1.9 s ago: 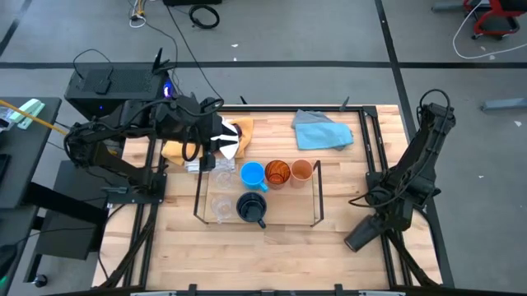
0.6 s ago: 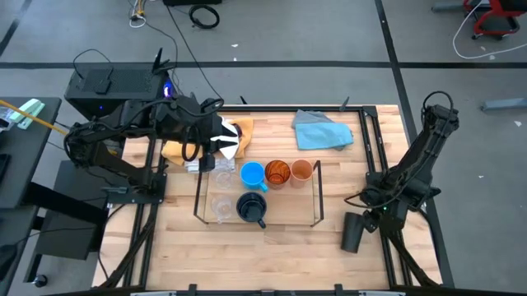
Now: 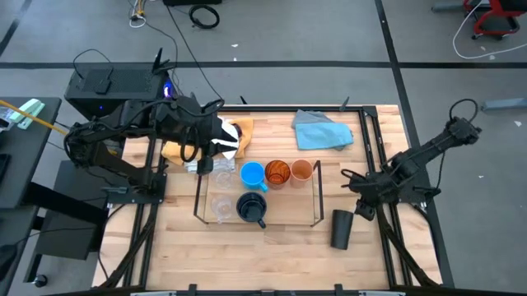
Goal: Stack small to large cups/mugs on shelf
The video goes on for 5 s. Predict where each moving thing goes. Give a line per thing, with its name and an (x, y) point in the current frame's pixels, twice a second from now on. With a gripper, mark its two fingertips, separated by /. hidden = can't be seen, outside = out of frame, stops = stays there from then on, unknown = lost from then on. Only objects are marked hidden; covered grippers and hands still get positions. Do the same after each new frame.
black tumbler: (341, 229) (329, 227) (326, 227) (335, 229) (346, 230) (350, 232) (345, 231) (338, 234) (339, 237) (343, 207) (342, 186)
robot's right gripper: (355, 215)/(358, 208) (345, 206)/(346, 199) (331, 199)/(331, 193) (335, 207)/(335, 202) (341, 211)/(340, 206) (345, 213)/(345, 207) (347, 215)/(347, 210) (342, 225)/(341, 220) (345, 227)/(345, 226) (357, 208)/(357, 208) (363, 189)/(363, 189)

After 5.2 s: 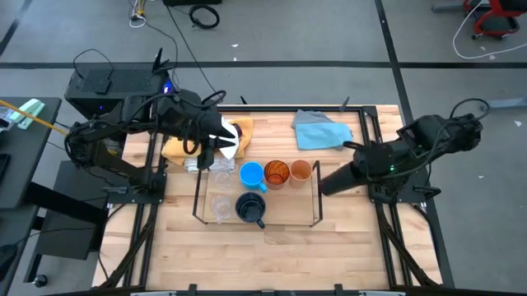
black tumbler: (341, 180) (327, 179) (305, 178) (282, 187) (273, 197) (268, 203) stops
wooden shelf with black frame: (258, 196) (255, 195) (242, 194) stops
robot's right gripper: (357, 185)/(357, 185) (341, 190)/(341, 190) (329, 180)/(329, 180) (303, 194)/(303, 194) (288, 199)/(288, 199) (283, 207)/(283, 207) (281, 211)/(281, 211) (280, 208)/(280, 208) (280, 208)/(280, 208) (283, 209)/(283, 209) (283, 212)/(282, 206)

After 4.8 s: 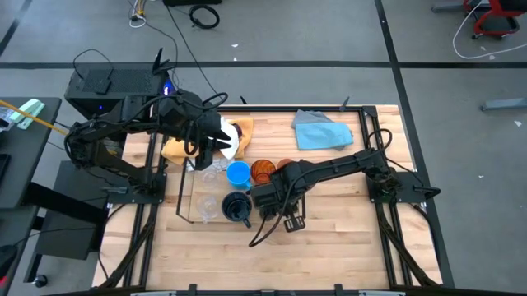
robot's left gripper: (231, 140)/(231, 146) (231, 140)/(231, 146) (231, 140)/(231, 146) (231, 140)/(231, 146) (231, 139)/(231, 146) (235, 137)/(235, 143) (244, 133)/(244, 139) (269, 138)/(270, 144) (243, 123)/(247, 126) (228, 117)/(231, 119) (221, 110)/(224, 112)
robot's right gripper: (284, 212)/(283, 209) (282, 211)/(281, 206) (279, 210)/(277, 205) (278, 209)/(276, 203) (281, 195)/(280, 187) (313, 145)/(314, 138) (328, 153)/(328, 147) (326, 168)/(325, 163) (333, 167)/(332, 162) (333, 167)/(332, 161) (332, 159)/(332, 154)

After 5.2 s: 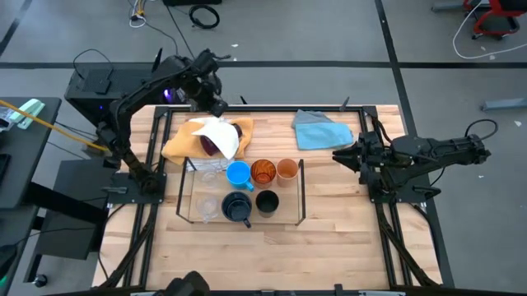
white cloth: (219, 136) (219, 136) (219, 136) (219, 136) (220, 137) (221, 137) (237, 132) (257, 127) (278, 122) (277, 142) (276, 143)
robot's left gripper: (217, 115)/(220, 116) (219, 130)/(223, 132) (215, 129)/(222, 134) (211, 129)/(219, 137) (213, 132)/(220, 140) (215, 133)/(218, 137) (218, 132)/(218, 132) (250, 109)/(250, 110) (269, 118)/(270, 120) (259, 112)/(266, 121) (224, 117)/(231, 125)

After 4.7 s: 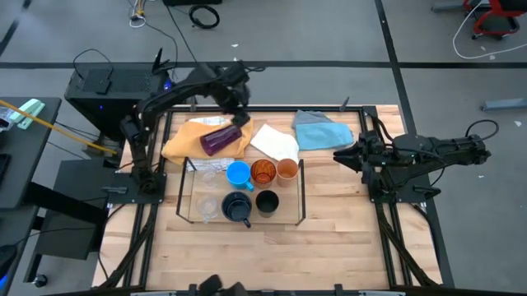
robot's left gripper: (238, 115)/(245, 124) (221, 119)/(228, 128) (213, 121)/(220, 129) (213, 122)/(221, 130) (213, 123)/(221, 130) (212, 123)/(220, 127) (200, 111)/(209, 114) (201, 111)/(209, 116) (204, 108)/(210, 113) (205, 82)/(209, 86) (207, 82)/(211, 86)
robot's right gripper: (333, 158)/(333, 154) (331, 162)/(331, 158) (330, 162)/(330, 158) (331, 163)/(330, 159) (331, 163)/(330, 159) (331, 163)/(330, 159) (313, 146)/(313, 141) (275, 123)/(273, 119) (251, 109)/(248, 106) (232, 85)/(230, 84) (226, 71)/(224, 69)

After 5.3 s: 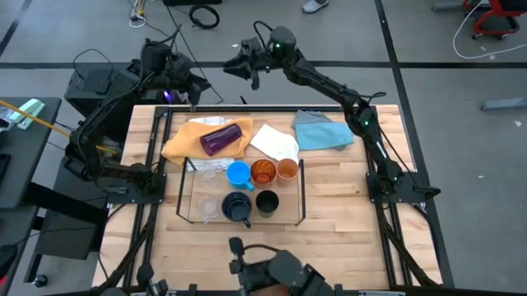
robot's right gripper: (224, 69)/(223, 65) (228, 99)/(227, 92) (224, 119)/(223, 106) (230, 132)/(228, 118) (231, 140)/(229, 125) (234, 143)/(232, 128) (236, 143)/(234, 131) (236, 138)/(235, 134) (234, 134)/(234, 129) (226, 137)/(228, 123) (232, 143)/(236, 130)

